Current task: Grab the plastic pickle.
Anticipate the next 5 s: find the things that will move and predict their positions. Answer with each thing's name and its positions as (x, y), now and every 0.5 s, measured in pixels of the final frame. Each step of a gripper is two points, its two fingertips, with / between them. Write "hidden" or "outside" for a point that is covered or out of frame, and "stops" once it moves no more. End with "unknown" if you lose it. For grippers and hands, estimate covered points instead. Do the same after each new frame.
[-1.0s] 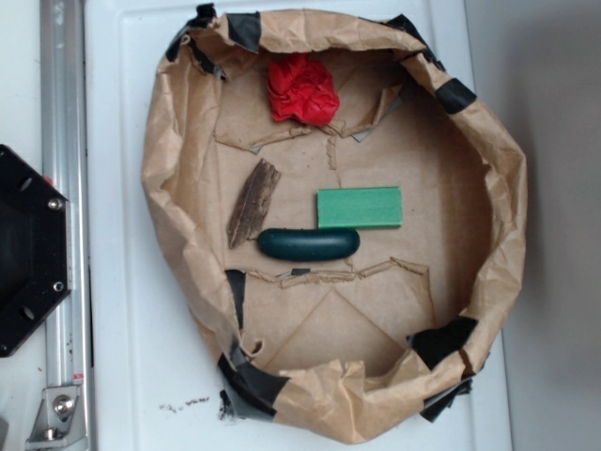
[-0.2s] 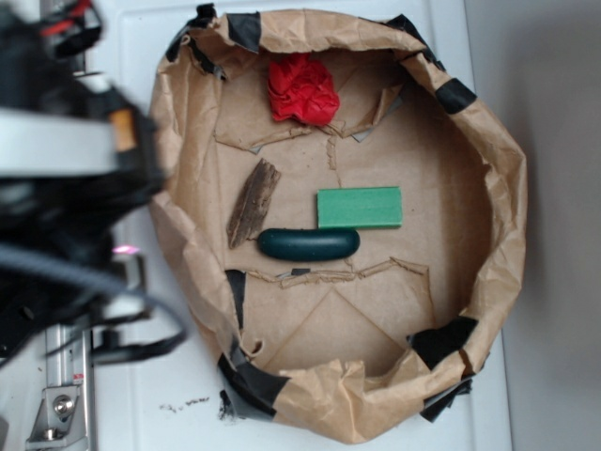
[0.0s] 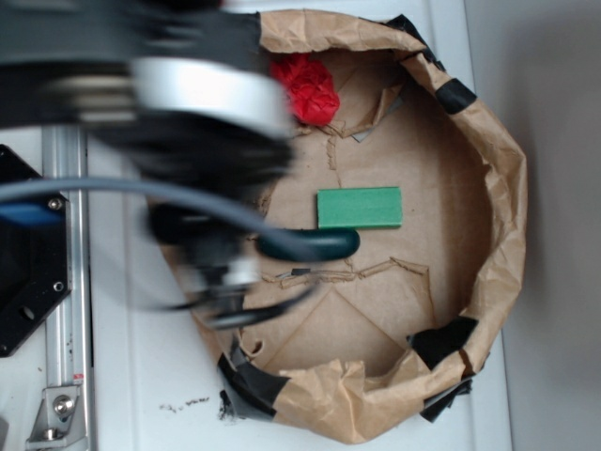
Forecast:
dark green plastic pickle: (308, 244) (308, 244) (308, 244) (309, 250) (310, 254) (309, 251) (307, 246) (307, 246) (307, 246) (322, 252) (327, 253)
brown wood piece: (253, 203) (253, 203) (253, 203) hidden hidden (224, 205) (224, 205) (224, 205) (224, 205) hidden hidden
black robot gripper: (235, 277)/(233, 146) (311, 270)/(317, 157) (305, 306)/(315, 195) (270, 304)/(279, 197) (263, 278)/(272, 169) (282, 254)/(294, 140) (302, 246)/(315, 132) (293, 276)/(307, 167) (294, 310)/(308, 202) (335, 301)/(343, 207) (338, 301)/(347, 209)

